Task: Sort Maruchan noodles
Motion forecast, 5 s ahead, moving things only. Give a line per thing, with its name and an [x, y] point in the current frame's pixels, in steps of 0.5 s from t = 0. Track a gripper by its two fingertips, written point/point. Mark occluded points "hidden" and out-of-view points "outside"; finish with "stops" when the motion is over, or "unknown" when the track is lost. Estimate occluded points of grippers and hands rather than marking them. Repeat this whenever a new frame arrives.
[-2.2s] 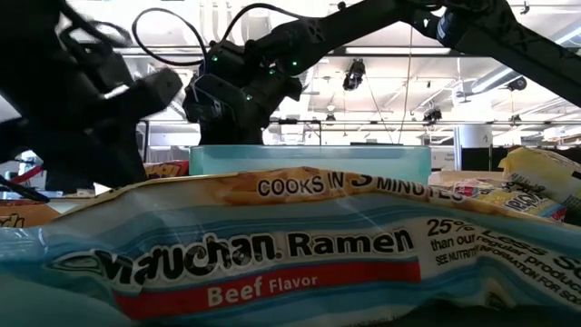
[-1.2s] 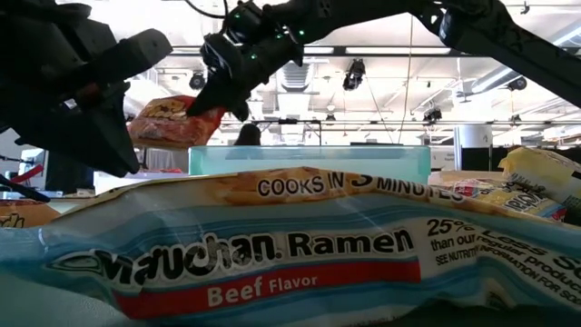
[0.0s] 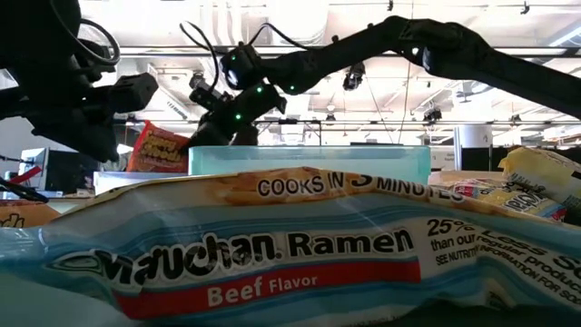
robot's left gripper: [107, 161]/[113, 160] [102, 162]/[108, 161] [109, 166]/[115, 165] [151, 166]/[157, 163] [150, 130]/[155, 125] outside outside outside [58, 110]/[59, 108] [71, 82]/[72, 78] [91, 89]/[93, 85]
robot's right gripper: [182, 149]/[183, 148] [185, 159]/[187, 155] [215, 137]/[219, 135] [260, 123]/[264, 123] [299, 121]/[300, 122] [337, 54]/[338, 56] [362, 37]/[363, 41] [391, 87]/[393, 89] [403, 79]/[404, 83] outside outside

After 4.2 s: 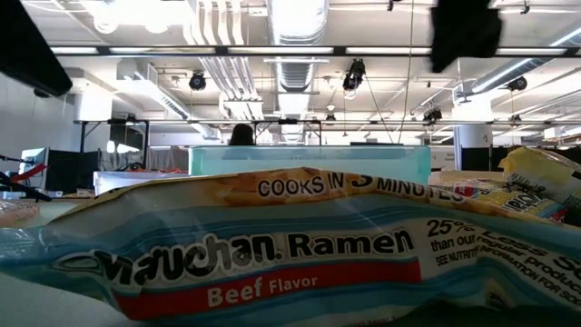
light blue beef ramen packet: [295, 250] [295, 250] [295, 250] [295, 250] [295, 250] [295, 250] [295, 250] [272, 251] [213, 253] [205, 253] [161, 254]
yellow creamy chicken ramen packet: hidden hidden hidden hidden [570, 214] [567, 214] [560, 216] [550, 221] [536, 227] [536, 231] [507, 240]
robot's left gripper: [62, 91]/[63, 88] [88, 88]/[91, 85] [82, 88]/[84, 84] [71, 80]/[74, 75] [110, 52]/[115, 44] [151, 9]/outside outside outside outside outside outside
robot's right gripper: [444, 63]/[444, 69] outside outside outside outside outside outside outside [533, 158]/[523, 163] outside outside/[564, 230]

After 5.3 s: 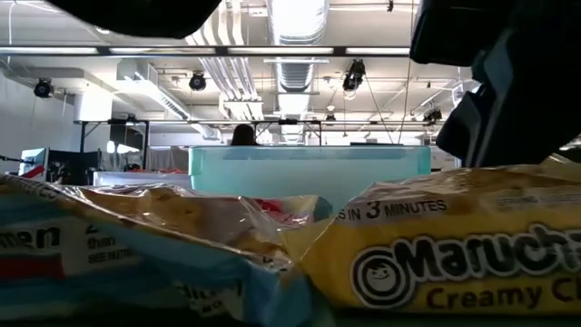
light blue beef ramen packet: [113, 254] [109, 254] [104, 254] [100, 254] stops
yellow creamy chicken ramen packet: [463, 243] [458, 232] [454, 220] [449, 209] [447, 201] [445, 193] [443, 190] [443, 189] [443, 189] [441, 190] [441, 178]
robot's left gripper: outside [493, 140]/[520, 124] [404, 305]/[433, 295] outside outside outside outside outside outside outside [322, 171]/[345, 163]
robot's right gripper: [480, 210]/[473, 214] [521, 130]/[511, 143] [575, 82]/[543, 119] [495, 64]/[468, 118] [485, 106]/[467, 155] [476, 81]/[460, 138] [474, 65]/[461, 127] [461, 60]/[454, 126] [456, 90]/[451, 157] [470, 114]/[465, 153] [486, 108]/[478, 147]

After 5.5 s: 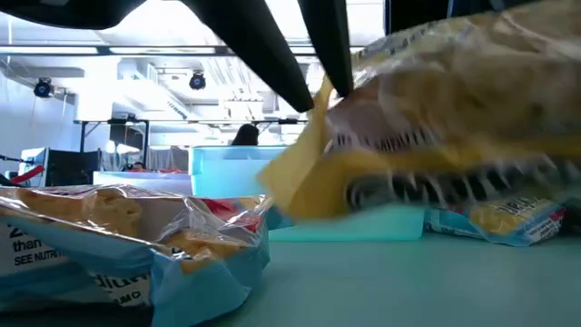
yellow creamy chicken ramen packet: [445, 114] [392, 30] [335, 81] [318, 127] [322, 161] [322, 193] [322, 200] stops
robot's left gripper: [310, 98]/[332, 88] [273, 56]/[292, 46] [187, 23]/[195, 19] [146, 84]/[153, 81] [173, 102]/[179, 100] [203, 106]/[208, 104] [247, 126]/[251, 125] [251, 161]/[254, 160] [262, 185]/[265, 184] [255, 199]/[257, 198] [288, 180]/[290, 178]
robot's right gripper: [509, 28]/[497, 77] outside/[406, 25] [341, 63]/[343, 79] [336, 114]/[333, 121] [336, 144]/[327, 146] [330, 135]/[328, 133] [321, 131]/[328, 134] [299, 134]/[309, 143] [300, 152]/[309, 160] [302, 155]/[310, 162] [300, 160]/[308, 168]

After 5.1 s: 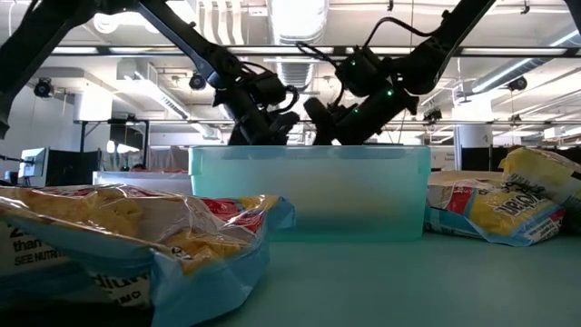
robot's left gripper: [289, 177]/[292, 176] [280, 191]/[281, 190] [276, 195]/[278, 194] [288, 184]/[289, 182] [275, 193]/[275, 192] [274, 193]/[274, 192] [281, 190]/[281, 188] [271, 203]/[271, 202] [268, 210]/[269, 209] stops
robot's right gripper: [303, 167]/[312, 174] [325, 191]/[334, 196] [331, 196]/[340, 198] [324, 182]/[334, 186] [318, 186]/[328, 194] [323, 202]/[334, 206] [314, 191]/[324, 196] [310, 189]/[322, 198] [313, 184]/[328, 195] stops

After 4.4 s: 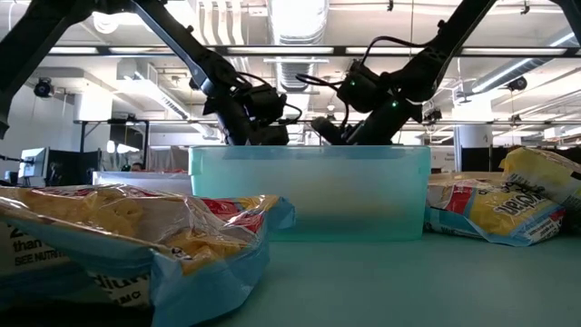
white plastic bin: [168, 195] [168, 195] [168, 195] [168, 195] [168, 195] [168, 195] [168, 195] [164, 195] [155, 195] [150, 195] [150, 195]
robot's left gripper: [267, 211]/[268, 210] [267, 210]/[269, 209] [268, 210]/[269, 210] [272, 194]/[273, 193] [270, 196]/[271, 195] [266, 209]/[267, 209] [262, 212]/[264, 211] [260, 214]/[262, 213] [256, 217]/[257, 217] [265, 182]/[267, 180] [253, 149]/[256, 148]
robot's right gripper: [314, 184]/[329, 196] [313, 184]/[328, 196] [312, 184]/[329, 197] [311, 184]/[328, 196] [313, 184]/[329, 196] [305, 178]/[320, 191] [307, 179]/[321, 191] [293, 187]/[306, 202] [274, 187]/[282, 197] [280, 185]/[286, 192] [300, 155]/[305, 161]

